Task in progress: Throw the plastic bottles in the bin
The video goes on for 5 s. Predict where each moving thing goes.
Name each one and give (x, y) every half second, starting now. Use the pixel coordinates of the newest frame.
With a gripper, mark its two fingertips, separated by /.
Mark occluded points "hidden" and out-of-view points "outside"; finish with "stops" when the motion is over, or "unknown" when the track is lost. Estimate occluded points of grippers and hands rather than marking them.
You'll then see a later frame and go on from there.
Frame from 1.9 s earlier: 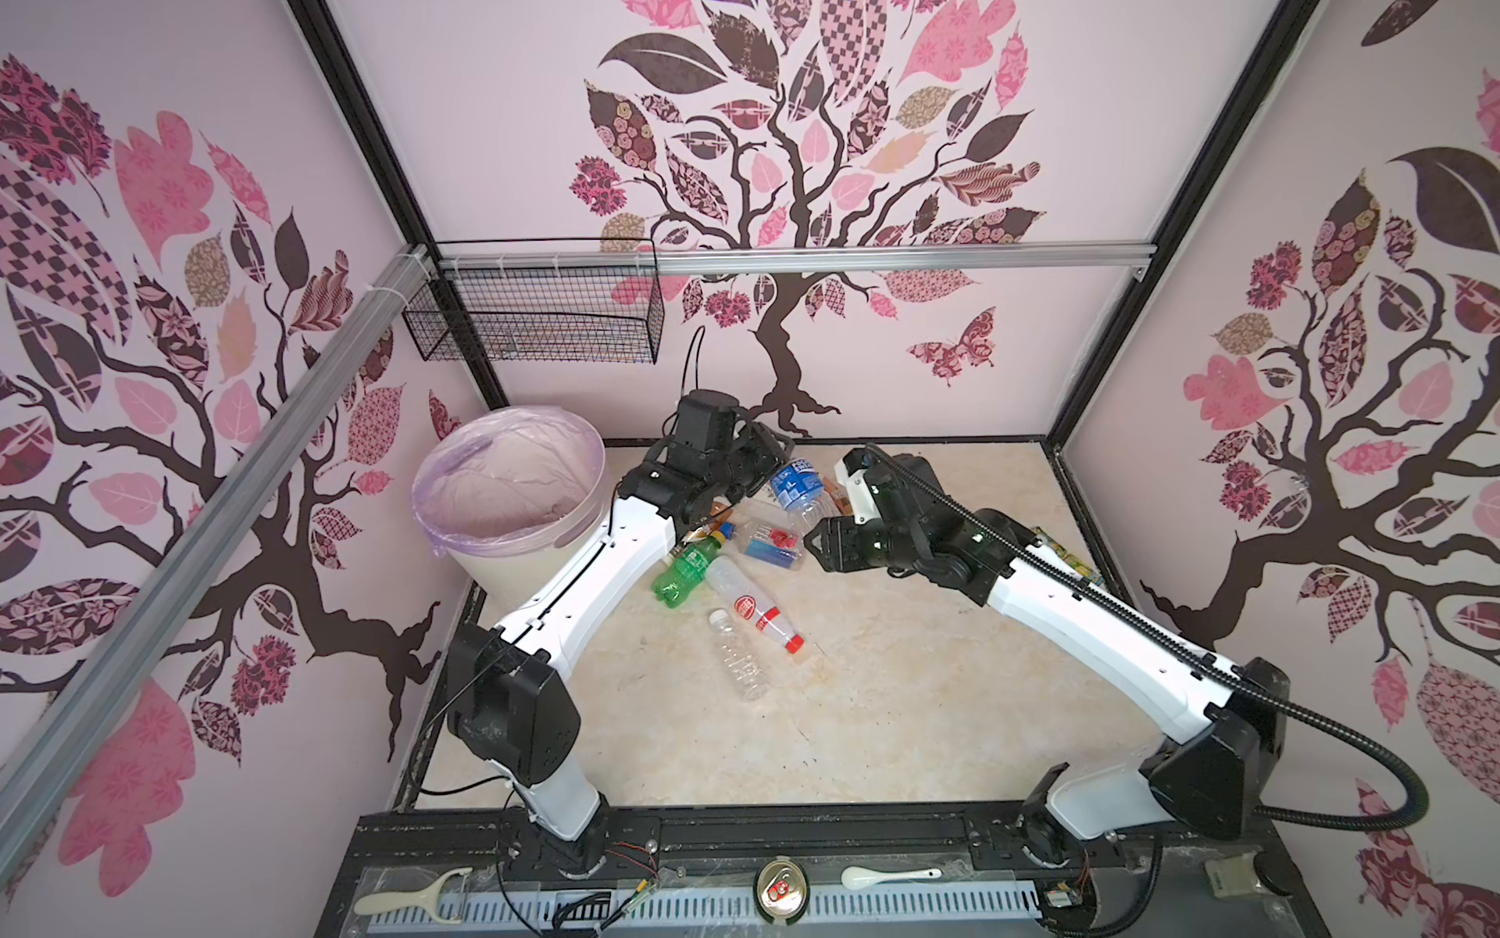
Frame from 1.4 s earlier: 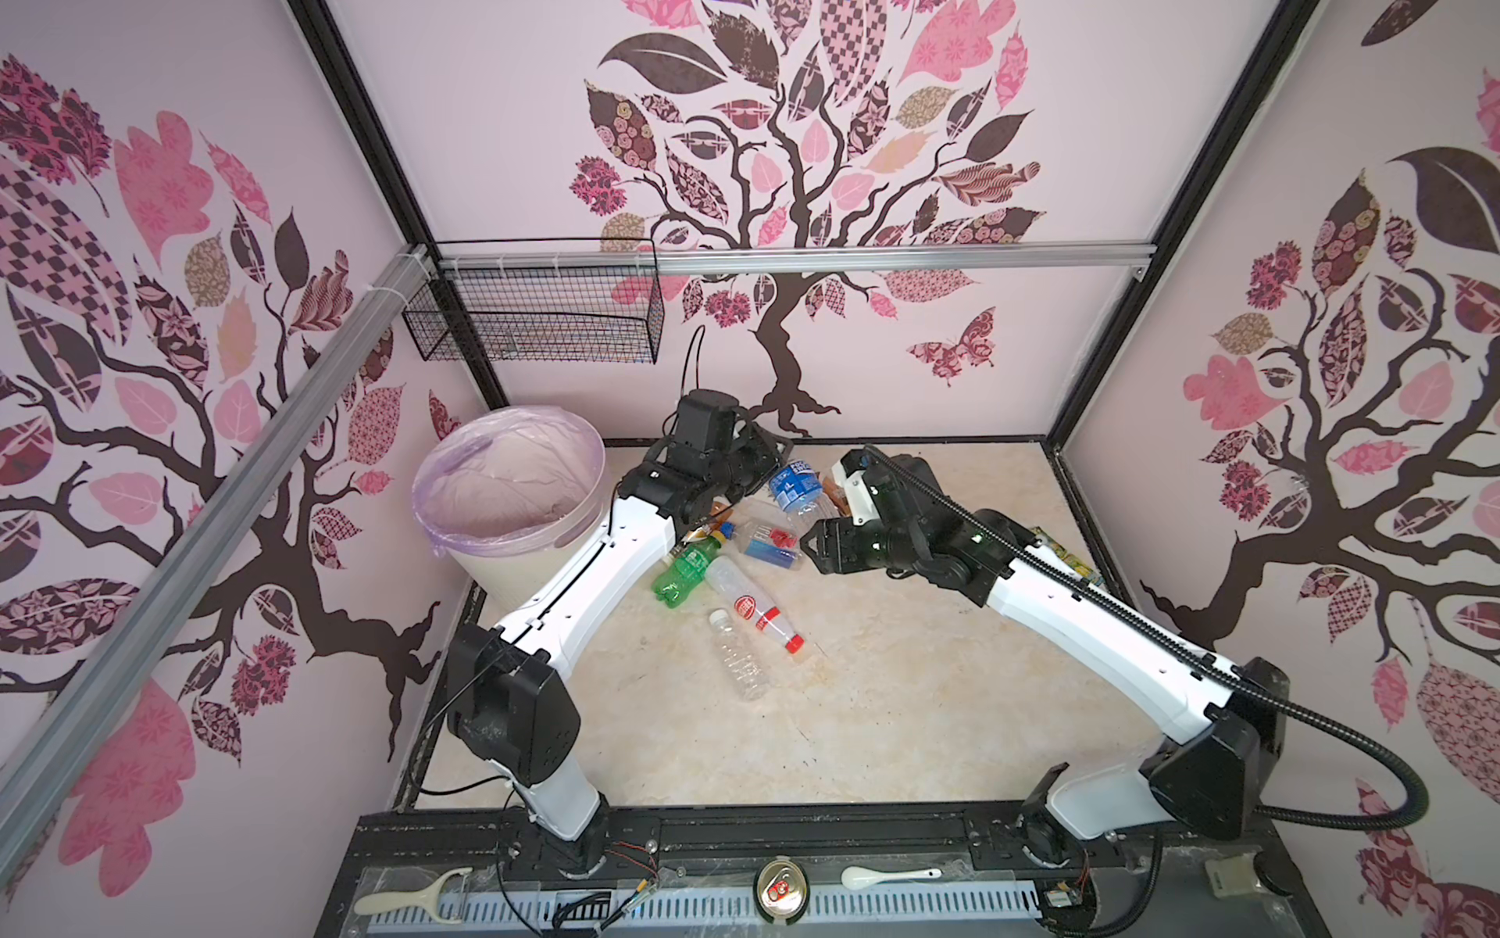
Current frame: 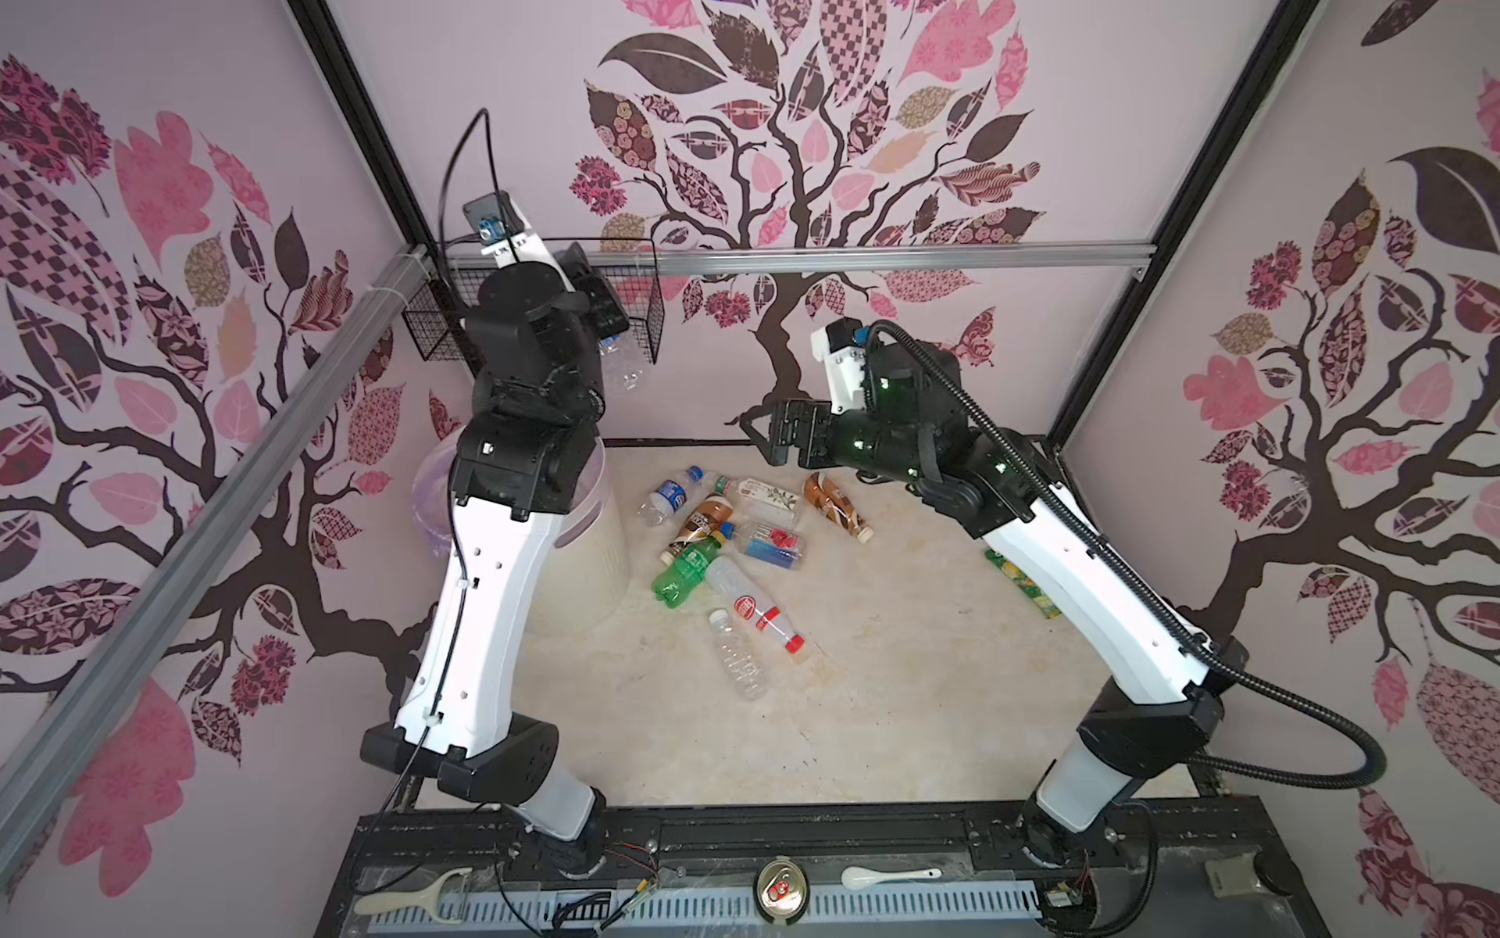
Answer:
blue-label water bottle: (614, 342) hidden hidden hidden (565, 499) stops
clear unlabeled bottle: (738, 654) (738, 654) (738, 654) (738, 654) (738, 654) (738, 654) (738, 654) (738, 653) (744, 644) (755, 607) (759, 563)
robot's left gripper: (548, 259)/(574, 249) (349, 292)/(374, 271) (441, 381)/(501, 329) (573, 363)/(642, 329) (682, 472)/(747, 457) (670, 568)/(730, 547) (638, 617)/(697, 589) (631, 632)/(690, 605) (646, 644)/(702, 616) (677, 567)/(728, 533) (704, 535)/(745, 499)
robot's right gripper: (742, 420)/(798, 420) (727, 435)/(781, 434) (727, 463)/(781, 461) (756, 496)/(811, 493) (821, 584)/(876, 579) (788, 643)/(841, 631) (751, 681)/(796, 666) (735, 692)/(774, 679) (751, 690)/(780, 680) (756, 658)/(786, 647) (757, 604)/(789, 593)

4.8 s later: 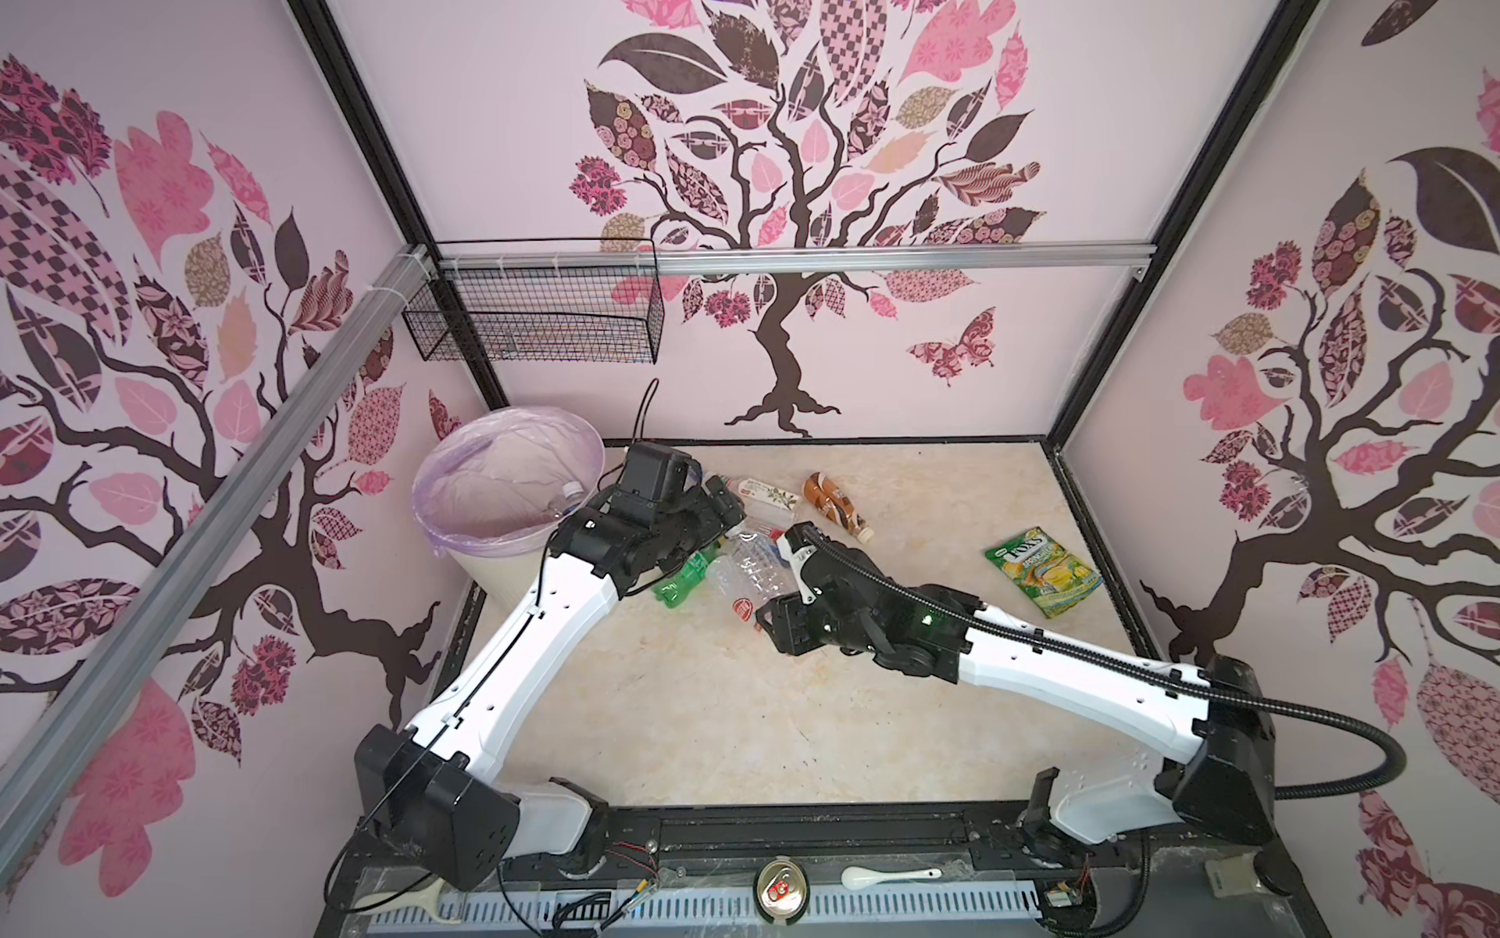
clear unlabeled bottle: (759, 567) (759, 556) (757, 550) (755, 544) (732, 512) (677, 431) hidden hidden hidden hidden (558, 509)
robot's left gripper: (695, 543)/(742, 505) (714, 522)/(745, 492) (727, 510)/(752, 485) (731, 506)/(746, 492) (726, 505)/(741, 493) (652, 393)/(669, 380) (460, 251)/(483, 233) (440, 346)/(473, 324) (489, 352)/(557, 310) (614, 384)/(679, 357) (711, 491)/(767, 469)
robot's right gripper: (758, 616)/(789, 605) (757, 605)/(788, 594) (755, 597)/(786, 587) (753, 593)/(785, 582) (741, 582)/(798, 565) (750, 498)/(810, 485) (720, 445)/(783, 431) (713, 473)/(774, 456) (714, 494)/(774, 479) (770, 507)/(828, 500) (834, 585)/(891, 582)

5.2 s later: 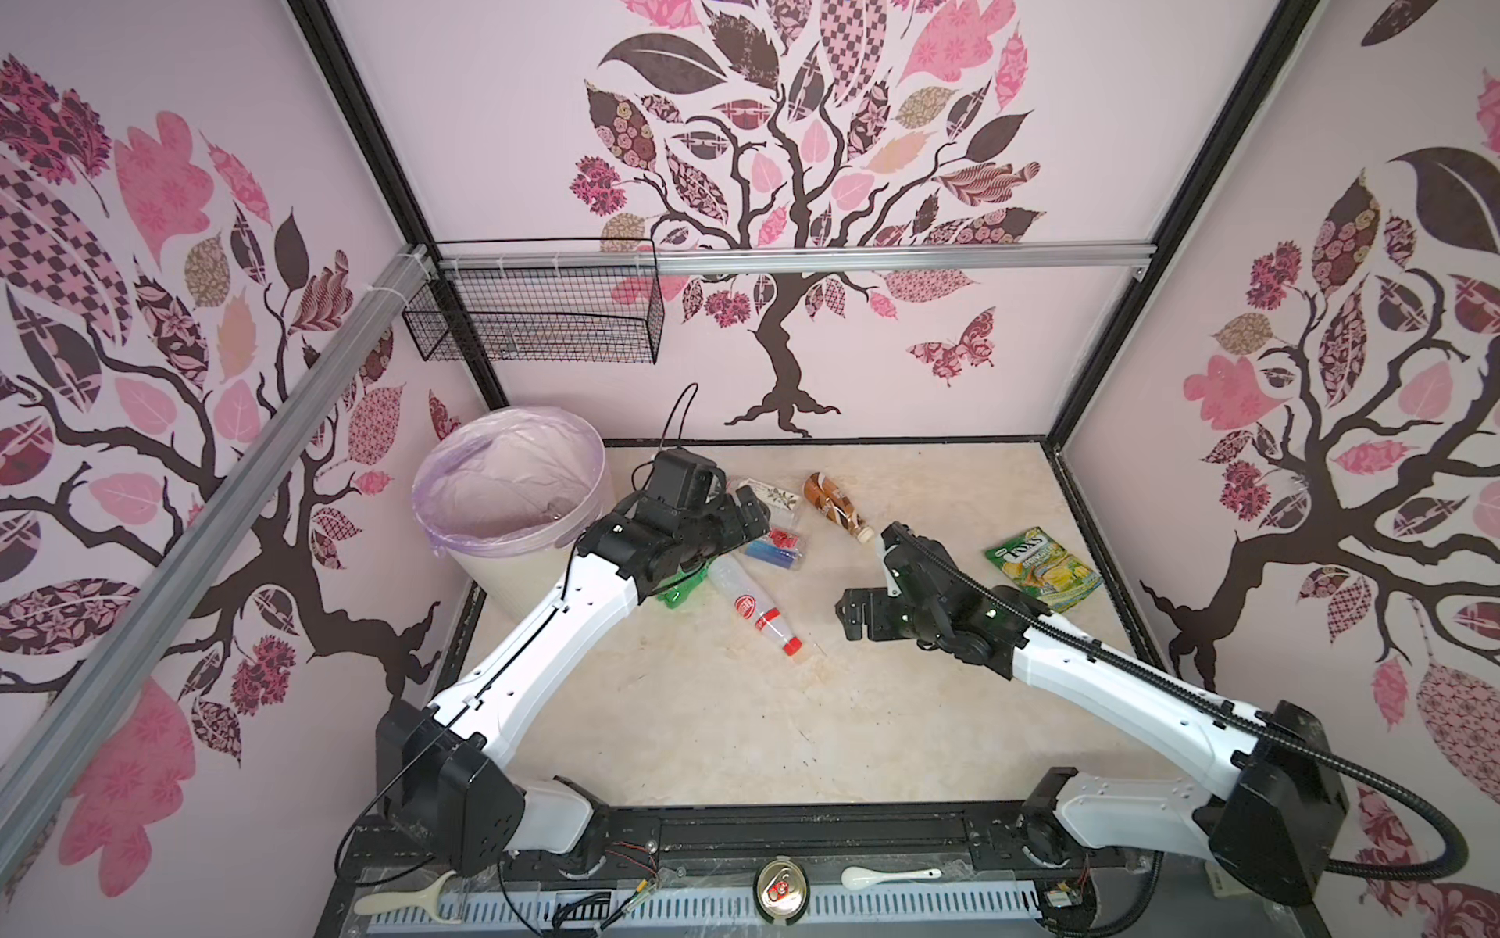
red-label bottle with red cap: (752, 603) (750, 601) (748, 599) (746, 597) (747, 596) (757, 591) (759, 593) (758, 560) (755, 533) (746, 517) (730, 500)
robot's left gripper: (717, 539)/(768, 513) (704, 584)/(751, 552) (687, 634)/(729, 594) (677, 653)/(715, 609) (676, 659)/(713, 613) (675, 661)/(713, 616) (677, 660)/(714, 614) (694, 612)/(725, 565) (713, 531)/(742, 485) (714, 487)/(742, 451) (711, 462)/(728, 445)
robot's right gripper: (837, 609)/(892, 606) (813, 627)/(865, 620) (780, 630)/(830, 619) (760, 646)/(803, 631) (771, 649)/(796, 639) (775, 649)/(792, 642) (779, 651)/(795, 644) (782, 632)/(798, 625) (763, 585)/(780, 578) (757, 565)/(774, 558) (750, 547)/(768, 541)

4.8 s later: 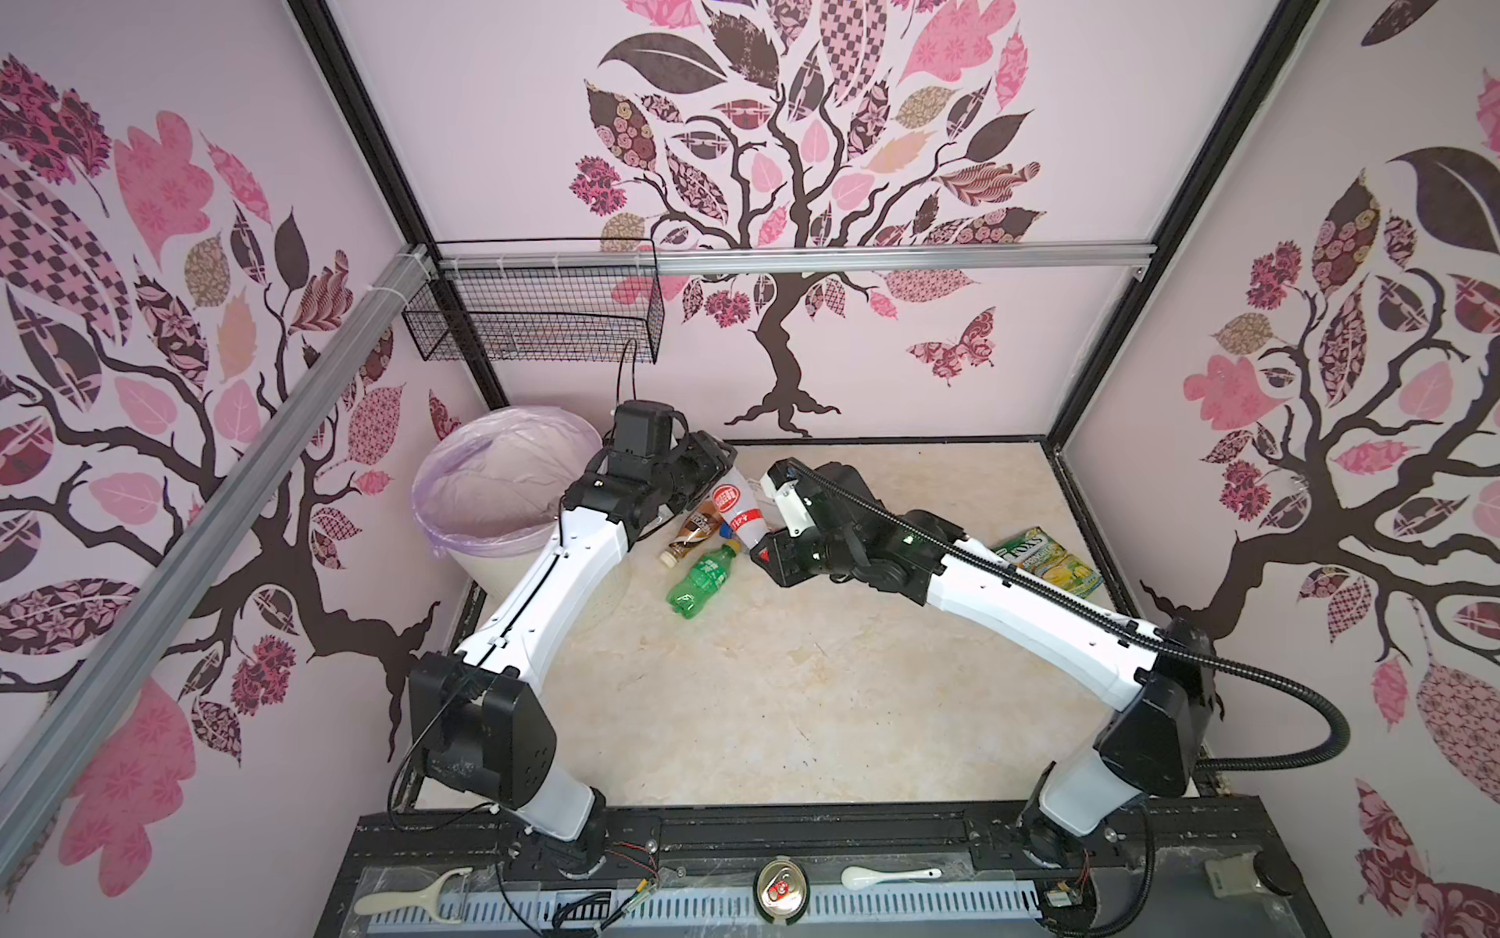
red-label bottle with red cap: (738, 511) (717, 483) (602, 389) (517, 294) (464, 281) hidden hidden hidden (539, 514) stops
robot's left gripper: (712, 475)/(733, 452) (690, 437)/(708, 421) (551, 343)/(570, 324) (436, 202)/(469, 186) (431, 351)/(486, 318) (443, 345)/(510, 299) (563, 346)/(632, 314) (682, 401)/(749, 389) (737, 496)/(791, 479) (749, 535)/(798, 514) (729, 542)/(777, 519)
robot's right gripper: (753, 554)/(771, 547) (738, 533)/(773, 521) (703, 473)/(761, 458) (695, 396)/(755, 385) (696, 407)/(753, 400) (696, 424)/(753, 417) (740, 450)/(795, 448) (833, 458)/(889, 464) (858, 505)/(912, 507) (854, 512)/(897, 515) (839, 514)/(874, 520)

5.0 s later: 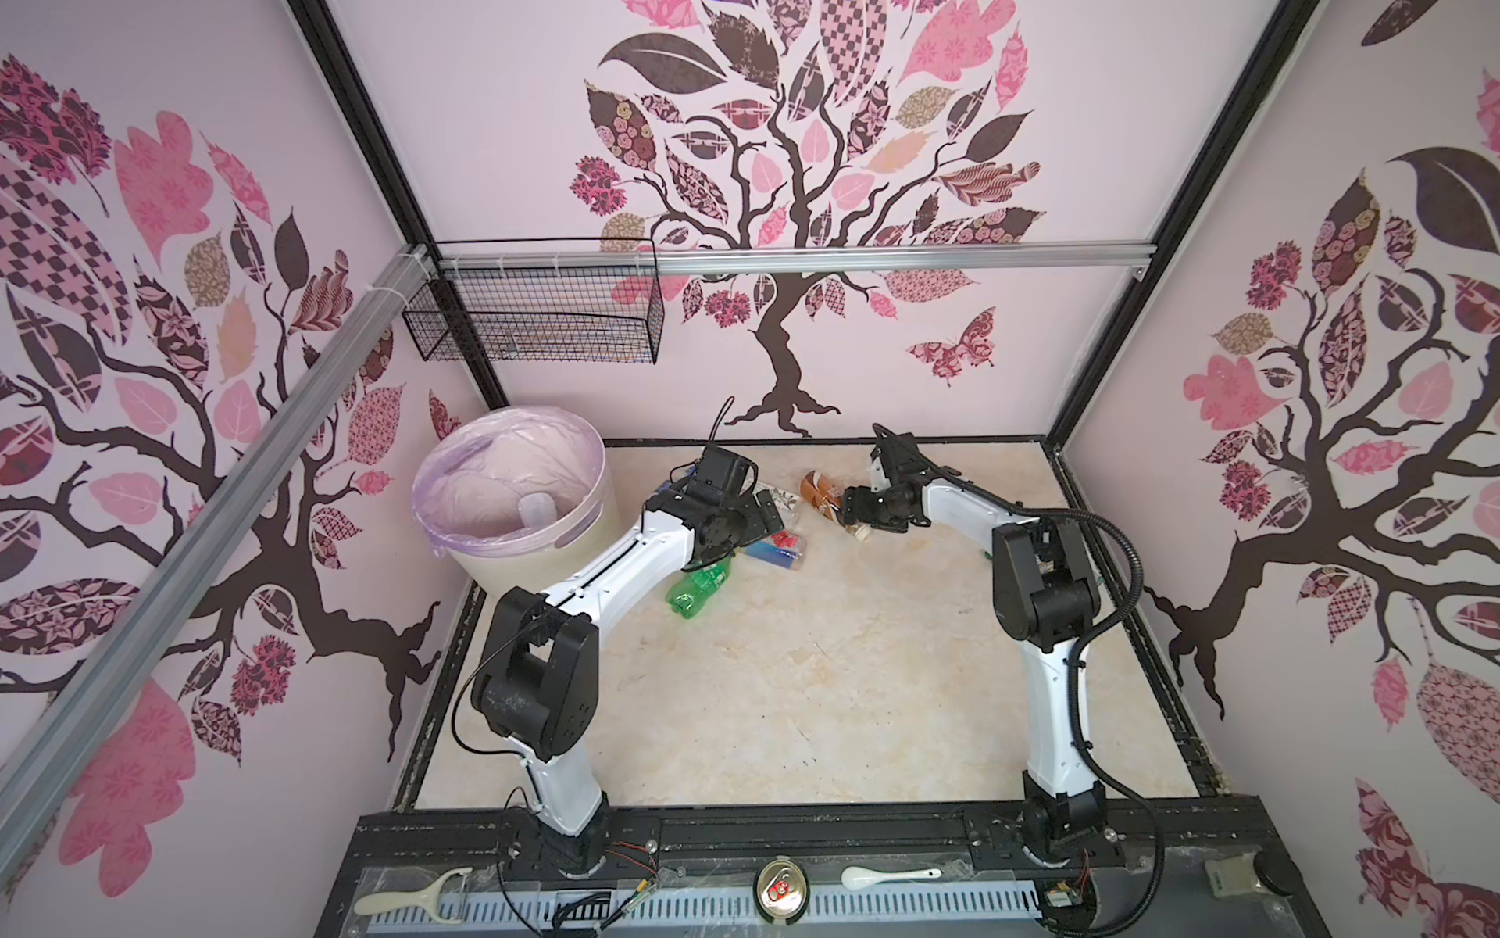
brown coffee bottle: (832, 502) (826, 500) (831, 506) (832, 511) (810, 509) (800, 500) (788, 497) (771, 490) (743, 471) (655, 422) (570, 469)
robot's left gripper: (729, 542)/(777, 519) (727, 541)/(775, 518) (715, 551)/(765, 526) (711, 548)/(758, 519) (746, 516)/(788, 484) (763, 508)/(803, 476) (771, 493)/(796, 472) (761, 487)/(783, 468) (716, 435)/(744, 419) (563, 306)/(603, 290) (441, 390)/(487, 351)
robot's right gripper: (839, 514)/(874, 520) (831, 521)/(863, 526) (827, 537)/(846, 537) (843, 549)/(861, 549) (816, 547)/(834, 547) (801, 542)/(820, 542) (788, 539)/(807, 539) (779, 534)/(810, 534) (792, 501)/(842, 497) (773, 461)/(821, 461) (766, 478)/(814, 478)

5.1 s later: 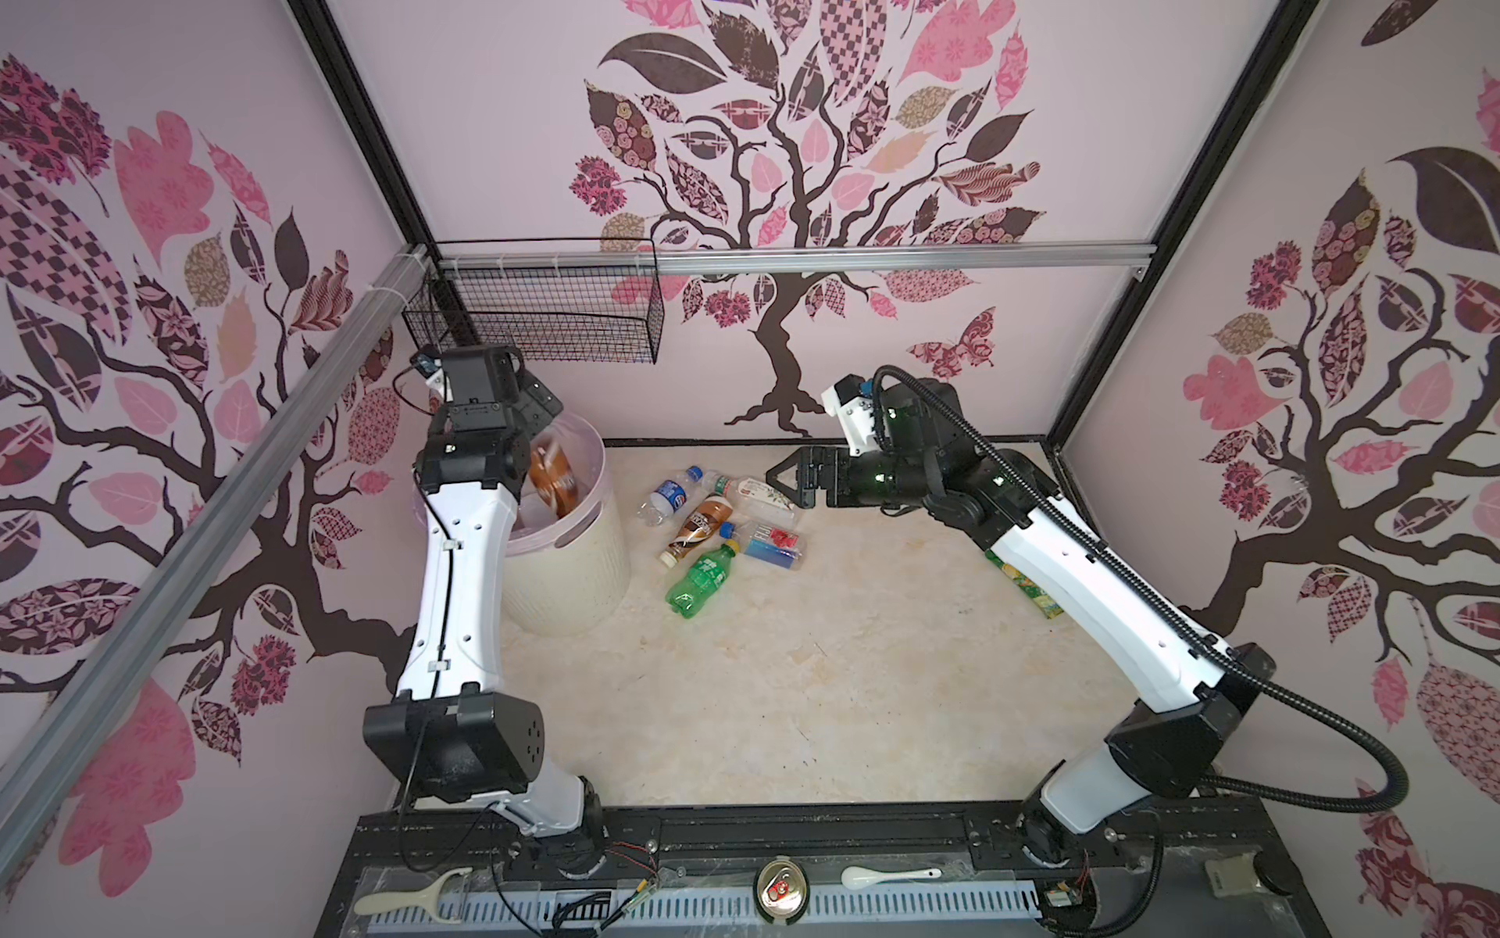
brown coffee bottle: (553, 478) (565, 507) stops
square bottle with blue cap: (766, 544) (766, 544) (766, 544) (766, 544) (766, 544) (766, 544) (765, 543) (765, 547) (780, 566) (816, 591) (827, 542)
robot's left gripper: (476, 433)/(527, 388) (552, 405)/(610, 365) (693, 459)/(751, 436) (715, 551)/(765, 526) (714, 599)/(757, 567) (706, 623)/(748, 587) (697, 633)/(742, 600) (689, 625)/(739, 597) (678, 620)/(726, 587) (682, 612)/(727, 576) (720, 546)/(755, 505)
robot's right gripper: (766, 479)/(813, 480) (767, 491)/(816, 492) (801, 519)/(853, 522) (816, 559)/(867, 555) (791, 563)/(835, 545) (768, 554)/(810, 534) (763, 567)/(799, 548) (766, 567)/(790, 553) (780, 598)/(803, 583) (823, 620)/(849, 609) (830, 578)/(859, 572)

